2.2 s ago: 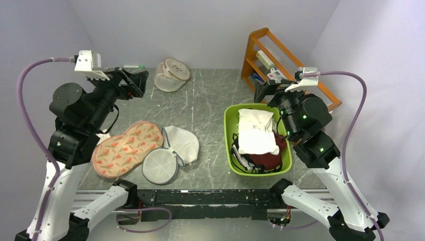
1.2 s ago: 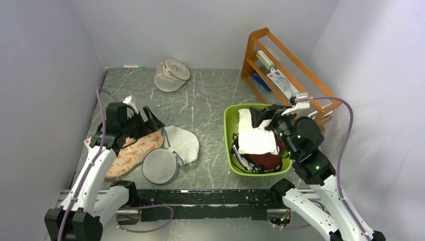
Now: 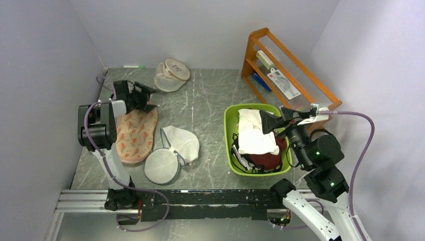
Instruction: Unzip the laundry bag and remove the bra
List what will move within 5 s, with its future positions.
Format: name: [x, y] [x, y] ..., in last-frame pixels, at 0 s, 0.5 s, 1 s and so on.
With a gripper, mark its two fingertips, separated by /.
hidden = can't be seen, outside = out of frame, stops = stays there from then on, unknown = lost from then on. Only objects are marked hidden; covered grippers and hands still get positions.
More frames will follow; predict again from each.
peach patterned laundry bag: [135, 133] [135, 131] [134, 125] [132, 115] [132, 115] [130, 114] [128, 112] stops
white mesh bag with grey trim: [171, 154] [171, 154] [171, 154] [171, 154] [171, 155] [165, 141] [161, 126] [161, 121] stops
beige cylindrical mesh laundry bag: [172, 75] [172, 75] [172, 75] [172, 75] [172, 75] [172, 75] [172, 75] [172, 76] [176, 78] [196, 89] [208, 102]
robot's left gripper: [156, 105]/[160, 92] [142, 105]/[151, 93] [140, 111]/[148, 98] [137, 90]/[147, 79] [179, 140]/[191, 137] [166, 133]/[179, 125] [157, 92]/[167, 83] [160, 57]/[173, 52] [174, 74]/[177, 73] [195, 83]/[196, 83] [212, 104]/[212, 104]
robot's right gripper: [261, 109]/[282, 106] [260, 110]/[281, 107] [262, 109]/[282, 107] [270, 106]/[293, 104] [257, 106]/[278, 103] [263, 109]/[285, 106] [266, 109]/[288, 107] [262, 107]/[285, 104] [262, 108]/[284, 105] [242, 112]/[261, 107] [207, 124]/[223, 119]

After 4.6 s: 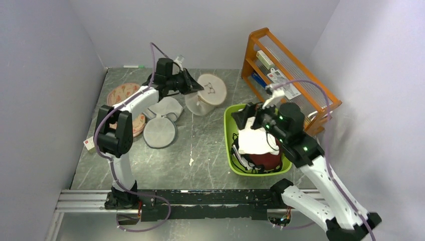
beige cylindrical mesh laundry bag: [206, 95] [208, 105] [209, 112] stops
robot's left gripper: [204, 89]/[204, 89] [211, 104]/[211, 104] [207, 104]/[208, 104] [206, 104]/[207, 104] [206, 104]/[207, 104] [207, 104]/[207, 104] [206, 103]/[207, 103] [206, 103]/[206, 103] [204, 104]/[204, 103] [201, 101]/[203, 100] [190, 96]/[204, 92]
robot's right gripper: [232, 113]/[251, 108] [203, 125]/[217, 121] [203, 112]/[206, 112] [202, 112]/[205, 111] [202, 115]/[206, 114] [201, 116]/[205, 115] [201, 113]/[205, 113] [205, 114]/[205, 114] [218, 123]/[218, 123] [219, 121]/[220, 121] [213, 121]/[214, 120]

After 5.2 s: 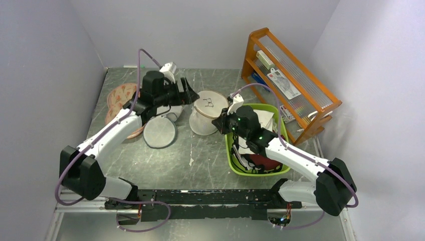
beige cylindrical mesh laundry bag: [208, 113] [207, 115] [206, 117] [205, 118] [206, 118] [206, 118] [205, 118] [203, 118] stops
robot's left gripper: [185, 98]/[200, 97] [195, 113]/[208, 116] [195, 114]/[206, 115] [196, 114]/[196, 114] [191, 111]/[191, 111] [180, 108]/[190, 106] [185, 107]/[199, 109] [201, 118]/[211, 129] [205, 122]/[208, 133] [208, 124]/[208, 125] [202, 122]/[202, 122]
robot's right gripper: [213, 121]/[213, 121] [208, 124]/[208, 123] [201, 129]/[202, 129] [203, 129]/[204, 129] [221, 129]/[222, 129] [223, 126]/[224, 126] [220, 126]/[220, 126] [216, 125]/[216, 125] [213, 127]/[214, 127] [213, 127]/[213, 127] [222, 119]/[222, 119]

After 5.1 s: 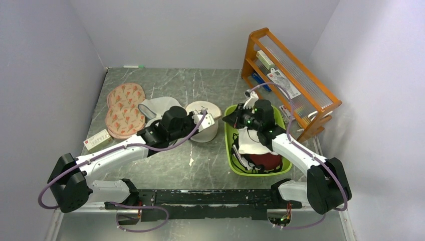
beige cylindrical mesh laundry bag: [203, 122] [201, 124] [201, 126] [201, 128] [202, 133] [204, 135] [207, 136] [206, 143] stops
robot's left gripper: [202, 122]/[202, 122] [201, 118]/[207, 132] [204, 122]/[207, 128] [204, 124]/[204, 124] [200, 119]/[200, 119] [199, 121]/[199, 121] [202, 123]/[203, 126] [198, 116]/[205, 130] [157, 94]/[174, 99] [142, 92]/[161, 94] [142, 92]/[161, 93]
robot's right gripper: [223, 118]/[224, 118] [216, 122]/[217, 122] [210, 127]/[210, 127] [210, 126]/[211, 126] [222, 120]/[222, 120] [221, 116]/[222, 116] [221, 115]/[222, 115] [225, 118]/[230, 116] [197, 136]/[207, 123] [183, 144]/[190, 130] [186, 141]/[189, 136]

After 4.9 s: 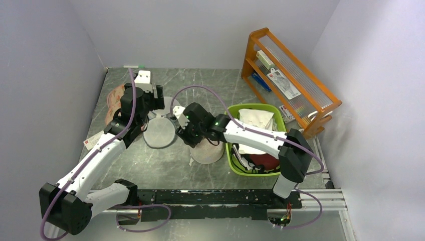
beige cylindrical mesh laundry bag: [206, 143] [205, 143] [202, 142] [198, 139] [182, 134] [192, 133] [195, 135] stops
orange bra: hidden [204, 142] [203, 142] [198, 144] [181, 142] [187, 137] stops
robot's left gripper: [142, 92]/[161, 93] [142, 92]/[161, 93] [142, 92]/[162, 93] [142, 92]/[161, 93] [142, 92]/[161, 93] [148, 92]/[167, 95] [161, 95]/[178, 100] [169, 107]/[184, 113] [177, 121]/[184, 125] [184, 118]/[184, 118] [186, 116]/[186, 116]
robot's right gripper: [185, 143]/[190, 135] [185, 137]/[186, 136] [182, 117]/[182, 117] [191, 106]/[192, 105] [198, 98]/[198, 98] [218, 103]/[219, 104] [213, 101]/[227, 98] [196, 131]/[207, 125] [189, 143]/[196, 138] [184, 159]/[187, 155] [186, 137]/[193, 132]

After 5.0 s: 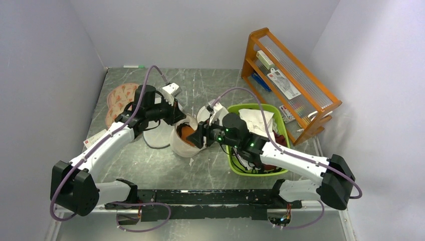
orange bra: [188, 136] [189, 136] [189, 136] [189, 136] [190, 136] [190, 136] [191, 136] [191, 136] [196, 133] [222, 131] [271, 134]
robot's right gripper: [187, 138]/[194, 132] [181, 156]/[184, 153] [188, 143]/[195, 138] [191, 144]/[196, 142] [195, 142]/[200, 140] [197, 141]/[201, 139] [199, 142]/[203, 141] [192, 134]/[193, 134] [197, 119]/[197, 119] [229, 98]/[230, 98] [275, 84]/[275, 84]

